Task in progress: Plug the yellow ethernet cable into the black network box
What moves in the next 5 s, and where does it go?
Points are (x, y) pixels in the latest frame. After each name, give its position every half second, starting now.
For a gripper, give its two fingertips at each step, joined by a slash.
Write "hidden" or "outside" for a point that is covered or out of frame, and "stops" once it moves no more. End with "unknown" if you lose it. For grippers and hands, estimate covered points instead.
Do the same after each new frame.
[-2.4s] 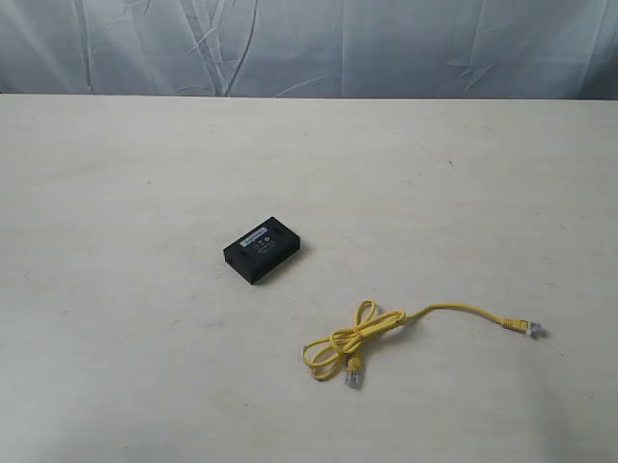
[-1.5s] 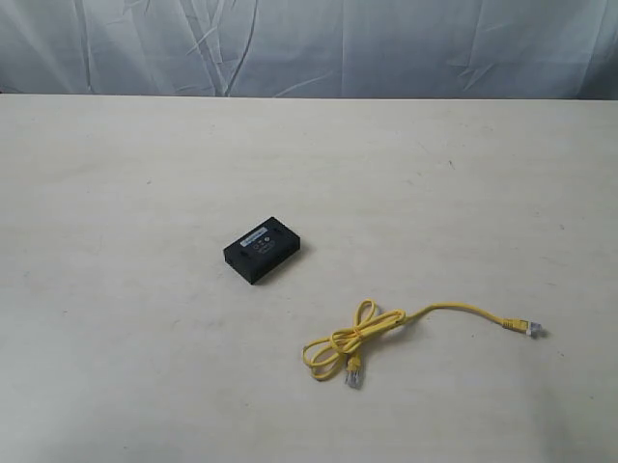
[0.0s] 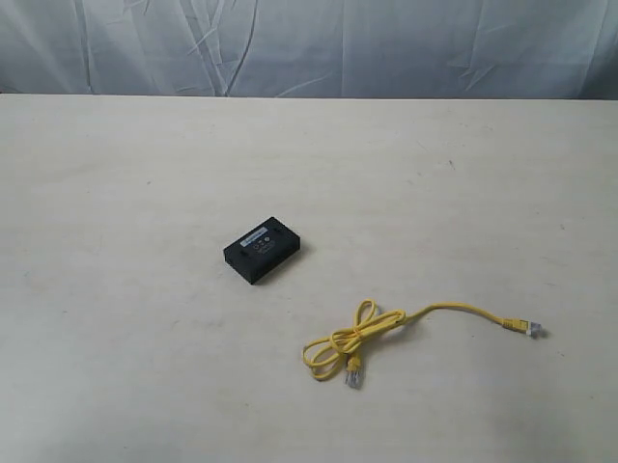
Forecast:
yellow ethernet cable: (386, 336) (386, 336) (383, 326) (370, 304) (363, 294) (380, 308) (404, 328) (404, 328) (404, 328) (404, 328) (448, 313)
robot's right gripper: outside (422, 300)/(422, 300) (394, 348)/(394, 348) (378, 298)/(378, 298) (331, 255)/(331, 255) (316, 308)/(316, 308) (404, 337)/(404, 337) (430, 227)/(430, 227) (412, 235)/(412, 235) (379, 241)/(411, 256) (399, 249)/(401, 250)

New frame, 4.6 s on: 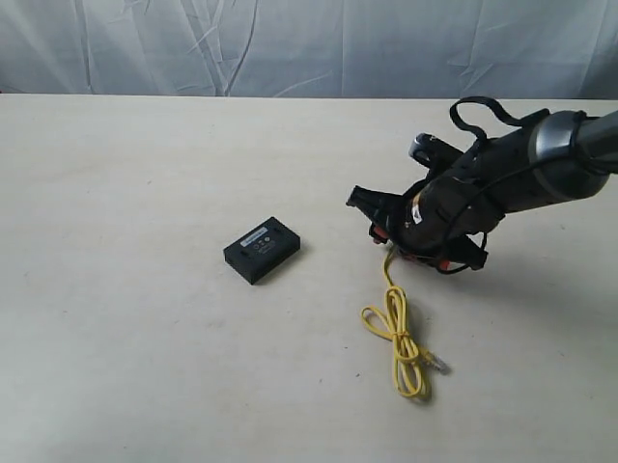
black network box: (262, 250) (262, 250) (262, 250) (262, 250) (262, 250) (262, 250) (262, 250) (262, 250) (262, 250) (272, 259) (279, 265)
yellow ethernet cable: (404, 328) (460, 310) (504, 276) (464, 296) (447, 303) (446, 303) (444, 301) (441, 300) (440, 301) (441, 304) (449, 301)
robot's left gripper: outside outside outside outside outside outside (6, 130)/(6, 130) (189, 204)/(189, 204) (244, 219)/(244, 219) (260, 247)/(260, 247) (258, 242)/(258, 242)
robot's right gripper: (376, 240)/(408, 256) (399, 249)/(401, 249) (411, 249)/(412, 248) (357, 297)/(358, 295) (350, 305)/(351, 304) (350, 305)/(351, 303) (348, 303)/(349, 301) (344, 297)/(346, 296) (344, 299)/(345, 297) (345, 304)/(346, 302) (354, 304)/(355, 303)

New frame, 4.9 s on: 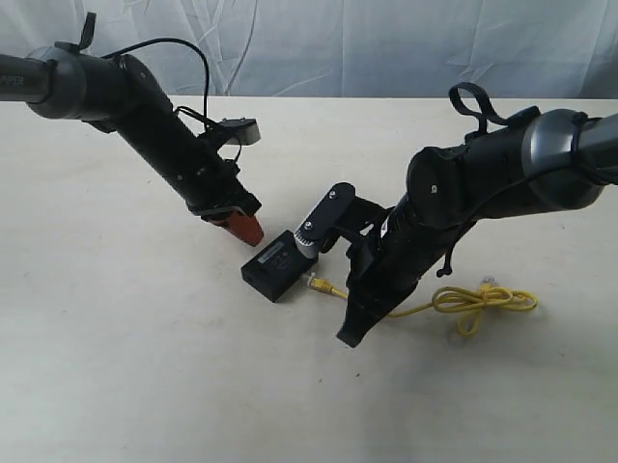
yellow ethernet cable: (449, 302) (450, 297) (445, 290) (445, 286) (444, 283) (444, 284) (445, 286) (445, 287) (445, 285) stops
robot's left gripper: (260, 244)/(261, 244) (262, 258)/(262, 258) stops

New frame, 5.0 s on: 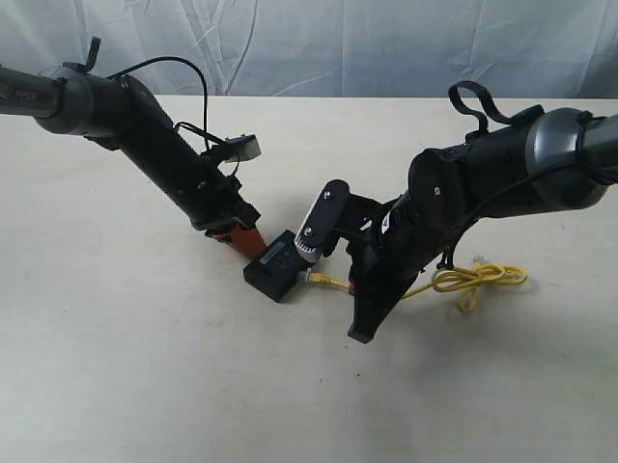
yellow ethernet cable: (443, 282) (436, 293) (443, 306) (442, 304) (442, 303) (440, 304) (434, 303) (429, 302) (425, 298) stops
robot's right gripper: (355, 294)/(356, 292) (346, 301)/(347, 299) (350, 311)/(351, 310) (348, 307)/(349, 305) (347, 301)/(348, 300) (345, 301)/(346, 300) (334, 302)/(335, 301) (331, 296)/(332, 295) (327, 288)/(329, 287) stops

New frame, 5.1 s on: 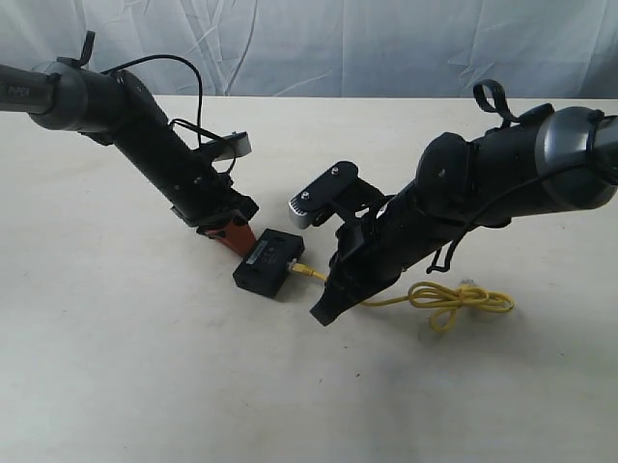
black network box: (268, 263) (278, 274) stops
yellow ethernet cable: (425, 298) (436, 309) stops
robot's left gripper: (257, 260)/(258, 260) (264, 265)/(265, 265) (149, 148)/(150, 148) outside outside stops
robot's right gripper: (328, 288)/(329, 287) (319, 281)/(334, 264) (394, 203)/(394, 203) outside outside outside outside outside outside outside outside

